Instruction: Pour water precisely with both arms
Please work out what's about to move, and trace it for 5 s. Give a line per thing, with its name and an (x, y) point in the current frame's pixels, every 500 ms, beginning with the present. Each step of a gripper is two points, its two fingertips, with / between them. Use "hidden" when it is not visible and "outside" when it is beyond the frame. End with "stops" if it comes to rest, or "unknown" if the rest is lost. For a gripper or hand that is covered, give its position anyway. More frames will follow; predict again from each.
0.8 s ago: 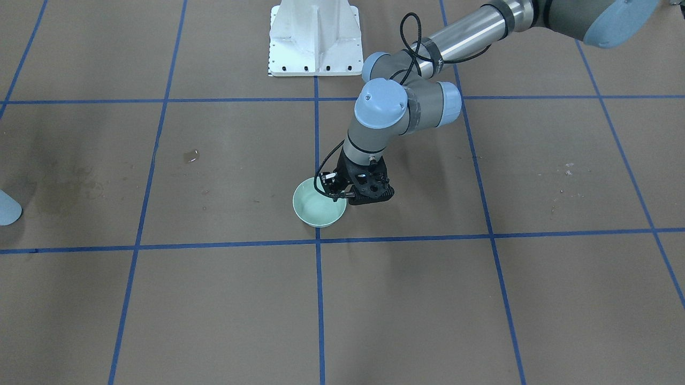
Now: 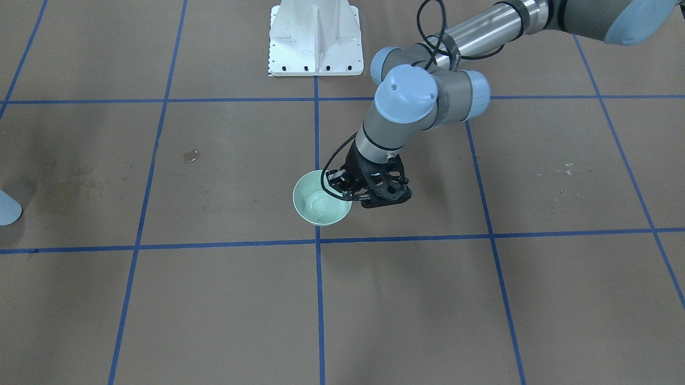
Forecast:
pale green bowl: (322, 199) (397, 183) (472, 167) (547, 151) (555, 154) stops
robot's left gripper: (349, 195)/(348, 195) (456, 168)/(455, 168) (551, 140)/(550, 139) (574, 153)/(573, 152) (580, 160)/(576, 159) (616, 166)/(584, 159) (665, 158)/(622, 150) outside outside outside outside

